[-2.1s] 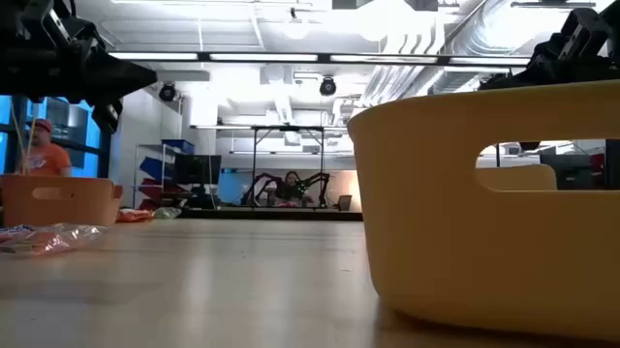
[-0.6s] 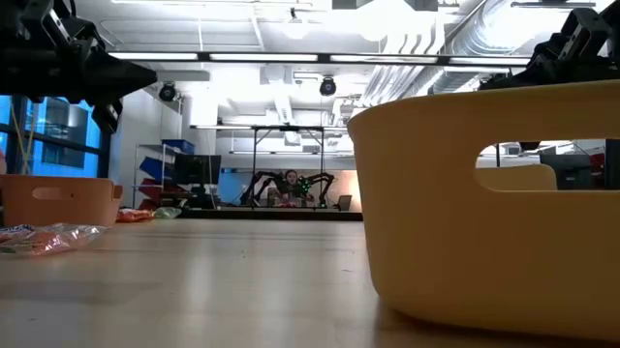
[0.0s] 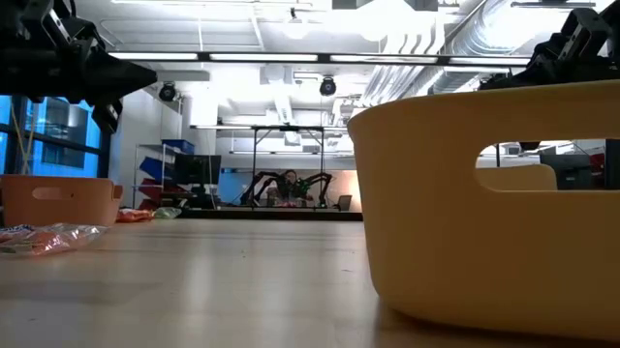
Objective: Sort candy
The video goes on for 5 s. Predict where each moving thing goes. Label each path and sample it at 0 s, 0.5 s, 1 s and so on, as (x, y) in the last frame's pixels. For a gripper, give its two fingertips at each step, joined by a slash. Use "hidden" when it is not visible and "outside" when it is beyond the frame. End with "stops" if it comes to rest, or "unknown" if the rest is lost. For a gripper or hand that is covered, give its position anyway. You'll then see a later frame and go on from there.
yellow plastic bin: (504, 205) (504, 205) (504, 205) (504, 205) (504, 205) (504, 205) (500, 203) (450, 199) (332, 208) (319, 208) (319, 208)
robot's left gripper: (157, 79)/(157, 79) (157, 79)/(157, 79) (157, 79)/(157, 79) (157, 79)/(157, 79) (157, 79)/(157, 79) (157, 37)/(157, 37) (175, 19)/(175, 19) (193, 6)/(193, 6) (175, 14)/(175, 14) (62, 80)/(62, 80) outside
robot's right gripper: (478, 97)/(478, 97) (478, 97)/(478, 97) (478, 97)/(478, 97) (476, 64)/(476, 64) outside outside (436, 141)/(436, 141) (351, 205)/(351, 205) (317, 198)/(317, 198) (309, 122)/(309, 122) (341, 98)/(341, 98)

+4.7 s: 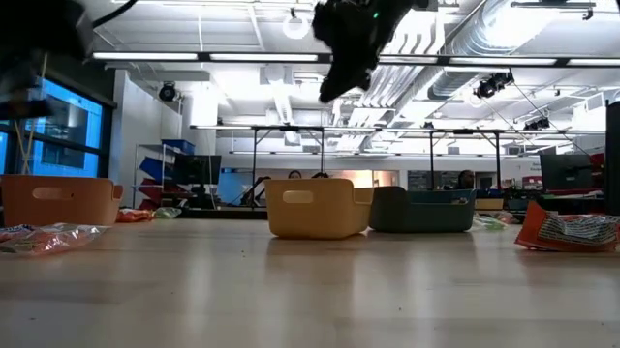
candy bar with blue and white label: (14, 234) (14, 234) (14, 234) (39, 172) (60, 122) hidden hidden hidden hidden hidden hidden
orange candy packet: (135, 216) (135, 216) (135, 216) (135, 216) (135, 216) (135, 216) (135, 216) (135, 216) (135, 216) (181, 165) (253, 132)
robot's left gripper: outside outside outside (62, 114)/(63, 113) (24, 142)/(28, 142) (47, 136)/(66, 135) (126, 95)/(142, 95) (128, 169)/(141, 172) (125, 211)/(137, 216) (161, 186)/(163, 186) (270, 102)/(271, 101)
robot's right gripper: (326, 100)/(326, 100) (341, 100)/(341, 100) (345, 101)/(345, 101) (344, 101)/(344, 101) (341, 101)/(341, 101) (337, 100)/(337, 100) (318, 88)/(318, 88) (311, 81)/(311, 81) (308, 78)/(308, 78) (309, 79)/(309, 79) (329, 64)/(329, 64)

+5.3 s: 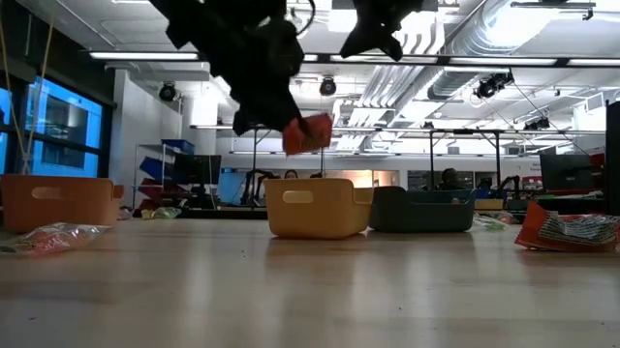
orange candy packet: (307, 134) (318, 134) (329, 134) (334, 128) (336, 119) (331, 106) hidden hidden hidden hidden hidden
robot's left gripper: (303, 139)/(305, 136) (317, 140)/(329, 121) (316, 151)/(325, 139) (336, 134)/(343, 108) (322, 146)/(333, 121) (319, 133)/(328, 107) (320, 129)/(327, 102) (295, 125)/(295, 100) (245, 133)/(248, 105) (237, 118)/(246, 87) (255, 95)/(264, 60)
robot's right gripper: (344, 58)/(344, 58) (389, 92)/(389, 92) (408, 106)/(409, 107) (411, 106)/(412, 106) (381, 63)/(382, 64) (356, 81)/(356, 81) (338, 104)/(338, 104) (375, 116)/(375, 116) (420, 156)/(420, 156) (433, 208)/(442, 208) (428, 227)/(441, 227)

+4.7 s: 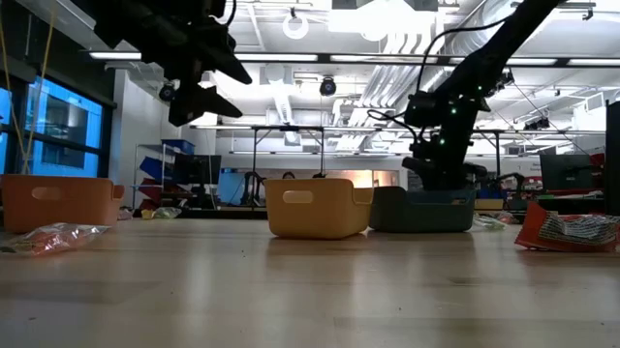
small red-brown candy bar: hidden hidden hidden (378, 100) (317, 60) hidden hidden hidden hidden hidden hidden
robot's left gripper: (241, 116)/(250, 86) (260, 86)/(269, 50) (285, 41)/(288, 2) (283, 50)/(287, 17) (249, 70)/(255, 43) (285, 23)/outside outside outside outside outside (213, 65)/(214, 65)
robot's right gripper: (427, 208)/(440, 208) (434, 230)/(444, 229) (436, 174)/(436, 174) (353, 96)/(353, 96) (289, 42)/(289, 42) outside outside outside outside outside outside

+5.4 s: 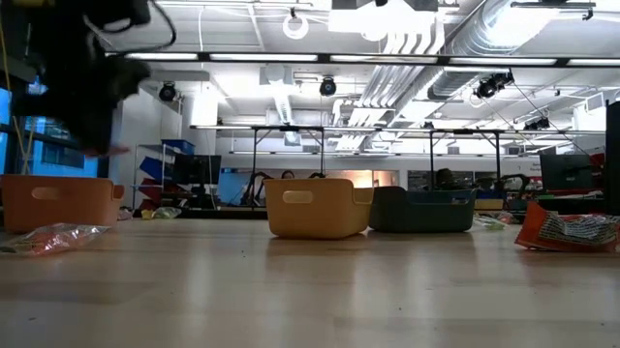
orange plastic bin: (61, 203) (64, 203) (121, 204) (178, 206) (189, 206) stops
clear-wrapped orange candy: (53, 240) (53, 240) (53, 240) (53, 240) (53, 240) (53, 240) (40, 241) (209, 142) (374, 121) (428, 199) hidden
robot's left gripper: (96, 157)/(97, 157) (89, 212)/(93, 211) (194, 222)/(196, 221) (213, 180)/(223, 176) (137, 134)/(149, 117) (65, 161)/(52, 141) (57, 257)/(46, 260) (255, 71)/(256, 70) (374, 98)/(376, 96) (353, 102)/(360, 88) (159, 96)/(167, 75)
robot's right gripper: outside outside outside outside outside outside outside/(337, 8) outside outside outside outside

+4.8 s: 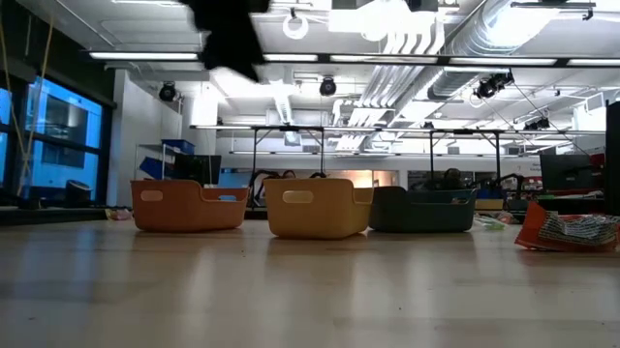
red and white candy bag: hidden hidden hidden (134, 121) (260, 108) (318, 118) (296, 177) (289, 191) stops
robot's left gripper: (258, 85)/(263, 69) outside/(19, 138) outside (101, 161)/(102, 160) (283, 93)/(283, 93) (325, 121)/(333, 105) (288, 116)/(299, 86) (2, 117)/(3, 81) outside outside (179, 133)/(179, 133)
robot's right gripper: outside outside outside/(360, 1) outside/(360, 1) outside outside outside outside/(360, 1) outside/(361, 3) outside/(363, 8) outside/(363, 8)

